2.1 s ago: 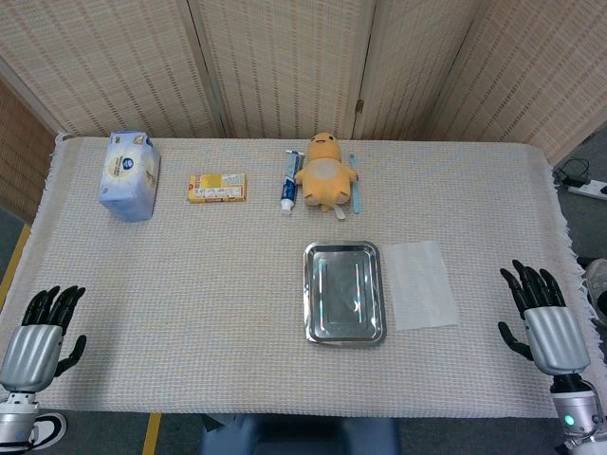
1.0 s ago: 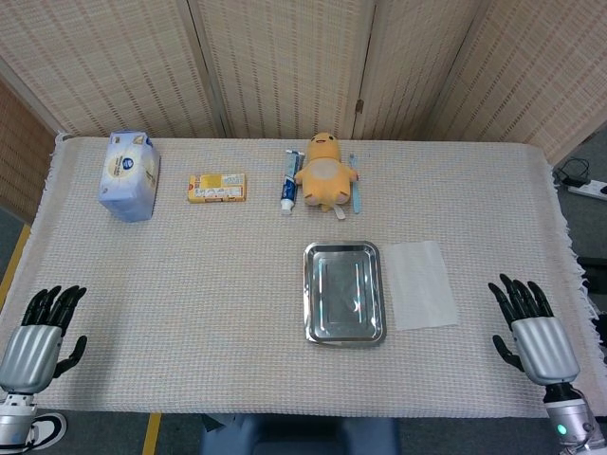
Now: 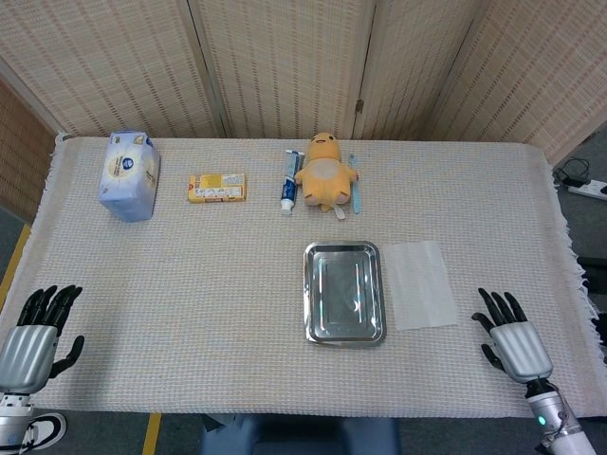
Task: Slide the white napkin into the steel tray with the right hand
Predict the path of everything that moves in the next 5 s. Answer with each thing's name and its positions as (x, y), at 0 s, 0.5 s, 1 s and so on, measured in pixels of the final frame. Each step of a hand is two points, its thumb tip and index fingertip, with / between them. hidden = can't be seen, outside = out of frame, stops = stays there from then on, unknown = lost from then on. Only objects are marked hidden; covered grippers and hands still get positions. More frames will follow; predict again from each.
white napkin: (419, 285) (419, 285) (419, 285) (418, 285) (416, 283) (415, 281) (414, 277) (413, 271) (397, 270) (365, 263) (343, 272)
left hand: (81, 337)/(82, 288) (79, 337)/(79, 288) (73, 336)/(71, 286) (70, 335)/(67, 285) (68, 334)/(64, 284) (66, 334)/(61, 283) (65, 334)/(60, 283) (67, 335)/(62, 284) (65, 334)/(60, 284) (55, 333)/(47, 282) (51, 332)/(42, 281)
right hand: (484, 345)/(472, 317) (458, 336)/(448, 313) (451, 330)/(441, 309) (443, 327)/(432, 303) (438, 324)/(427, 297) (434, 320)/(425, 298) (431, 312)/(426, 298) (430, 289)/(428, 278) (414, 255)/(412, 247) (388, 244)/(387, 235) (368, 276)/(364, 264)

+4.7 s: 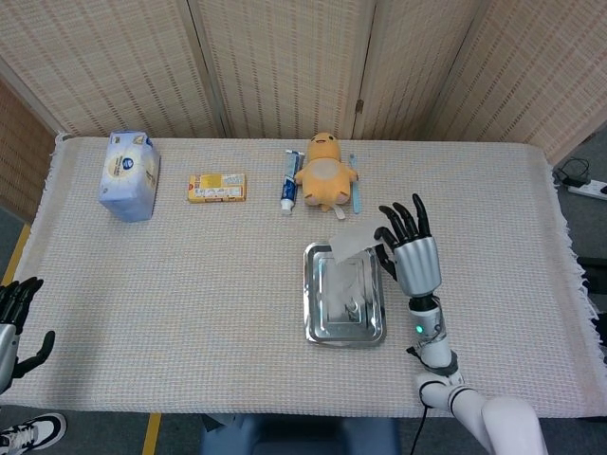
white napkin: (352, 263) (337, 278) (337, 285) (342, 289) (342, 292) (341, 294) (341, 294) (342, 296) (345, 300) (342, 294) (342, 295)
right hand: (377, 246)/(376, 237) (361, 296)/(356, 282) (363, 313)/(357, 297) (369, 326)/(361, 309) (364, 332)/(357, 313) (361, 336)/(350, 305) (358, 336)/(342, 288) (358, 340)/(342, 289) (362, 342)/(344, 294) (349, 337)/(333, 288) (354, 338)/(334, 288)

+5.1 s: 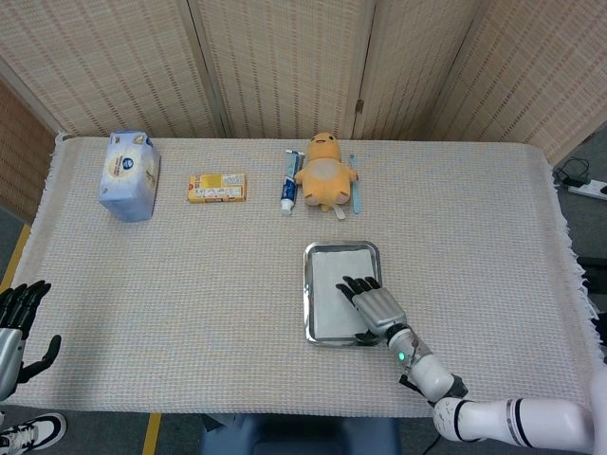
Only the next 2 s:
left hand: (58, 337)/(50, 284) (58, 337)/(50, 284) (56, 337)/(48, 284) (59, 337)/(52, 285) (67, 337)/(64, 286)
right hand: (357, 336)/(337, 285) (352, 341)/(329, 293) (346, 336)/(326, 284) (419, 330)/(408, 277) (469, 335)/(467, 279)

